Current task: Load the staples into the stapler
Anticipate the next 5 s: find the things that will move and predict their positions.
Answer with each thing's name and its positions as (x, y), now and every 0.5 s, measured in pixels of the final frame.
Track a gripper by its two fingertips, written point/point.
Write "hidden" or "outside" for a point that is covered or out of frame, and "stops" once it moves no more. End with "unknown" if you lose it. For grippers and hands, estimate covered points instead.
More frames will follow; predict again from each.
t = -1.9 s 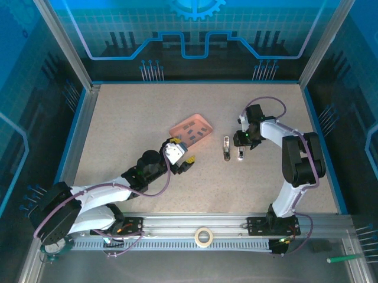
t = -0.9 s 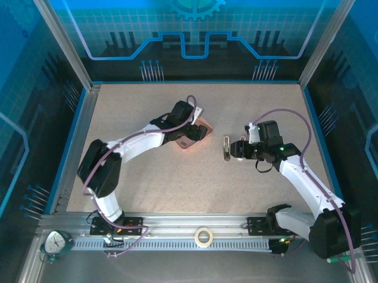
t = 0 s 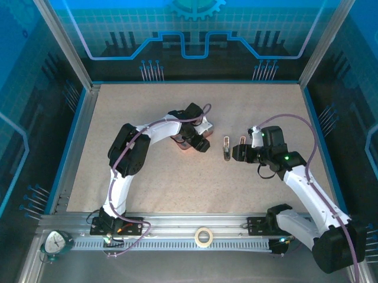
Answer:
pink plastic tray: (193, 133) (193, 141) (191, 147) stops
robot's left gripper: (199, 144)/(206, 149) (189, 156)/(195, 163) (184, 162)/(191, 169) (167, 139)/(178, 143) (143, 141)/(155, 138) stops
robot's right gripper: (233, 151)/(243, 152) (234, 152)/(243, 152) (229, 152)/(239, 151) (210, 140)/(216, 134) (193, 143)/(192, 136) (187, 146)/(184, 141) (188, 147)/(186, 143) (190, 149)/(188, 146) stops

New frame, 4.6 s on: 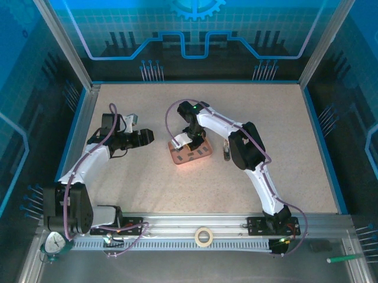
robot's left gripper: (141, 140)/(153, 137) (141, 140)/(153, 137) (141, 140)/(153, 137) (141, 140)/(153, 137) (142, 139)/(153, 137) (146, 136)/(156, 136) (158, 137)/(167, 142) stops
robot's right gripper: (191, 150)/(189, 147) (191, 151)/(188, 146) (193, 150)/(190, 146) (192, 151)/(191, 149) (190, 149)/(189, 147) (204, 154)/(205, 152) (226, 182)/(229, 181) (232, 189)/(236, 188) (233, 184)/(240, 184) (231, 186)/(237, 186) (231, 186)/(235, 186)

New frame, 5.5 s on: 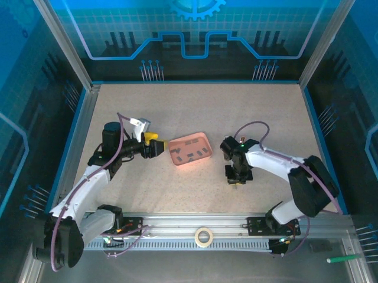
grey staple strip: (235, 186) hidden hidden hidden hidden hidden hidden hidden (228, 154) stops
robot's left gripper: (158, 136)/(167, 143) (158, 138)/(167, 144) (157, 137)/(167, 144) (157, 137)/(167, 144) (157, 137)/(167, 144) (157, 137)/(167, 144) (157, 137)/(167, 144) (157, 137)/(167, 144) (156, 138)/(166, 143) (147, 138)/(159, 139) (143, 139)/(155, 139)
robot's right gripper: (233, 183)/(236, 183) (231, 155)/(233, 155) (225, 146)/(228, 146) (226, 148)/(228, 148) (227, 150)/(229, 150) (227, 151)/(229, 150) (227, 152)/(230, 152) (226, 151)/(232, 151) (217, 142)/(225, 141) (187, 144)/(194, 142) (187, 153)/(196, 150)

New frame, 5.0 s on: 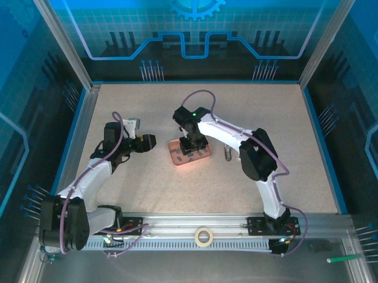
grey staple strip: (190, 155) (190, 155) (190, 155) (190, 155) (191, 154) (202, 146) (234, 172) hidden (236, 179) stops
robot's left gripper: (142, 138)/(155, 139) (140, 141)/(153, 140) (138, 140)/(151, 138) (138, 140)/(151, 138) (138, 139)/(151, 137) (138, 134)/(152, 133) (150, 124)/(163, 128) (157, 111)/(169, 116) stops
robot's right gripper: (187, 154)/(196, 151) (187, 153)/(195, 151) (188, 158)/(196, 155) (188, 157)/(195, 155) (188, 156)/(193, 155) (198, 144)/(203, 144) (232, 172)/(237, 175) (236, 178)/(240, 182) (231, 175)/(238, 182) (223, 172)/(232, 171) (231, 178)/(238, 174)

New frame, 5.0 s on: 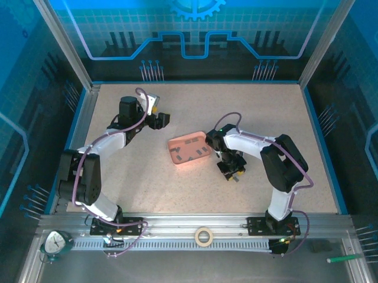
grey staple strip: (236, 179) (236, 179) (236, 179) (236, 180) (236, 180) (237, 180) (250, 176) (256, 176) stops
robot's left gripper: (157, 109)/(169, 115) (157, 109)/(169, 115) (158, 109)/(170, 115) (158, 109)/(170, 116) (159, 112)/(171, 118) (158, 110)/(170, 117) (172, 105)/(181, 116) (177, 111)/(184, 122) stops
robot's right gripper: (232, 178)/(239, 175) (234, 179)/(239, 176) (232, 179)/(236, 177) (233, 179)/(237, 178) (233, 181)/(239, 180) (234, 181)/(237, 181) (248, 174)/(251, 174) (254, 175)/(257, 176) (252, 176)/(258, 179) (253, 173)/(257, 175) (253, 173)/(258, 175)

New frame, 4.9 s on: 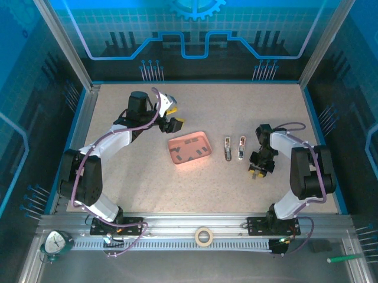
robot's right gripper: (253, 173)/(257, 175) (252, 174)/(256, 176) (252, 174)/(255, 175) (248, 165)/(251, 166) (244, 151)/(247, 152) (241, 150)/(244, 150) (240, 151)/(243, 151) (240, 150)/(243, 151) (241, 151)/(244, 151) (240, 152)/(243, 152) (240, 148)/(243, 149)

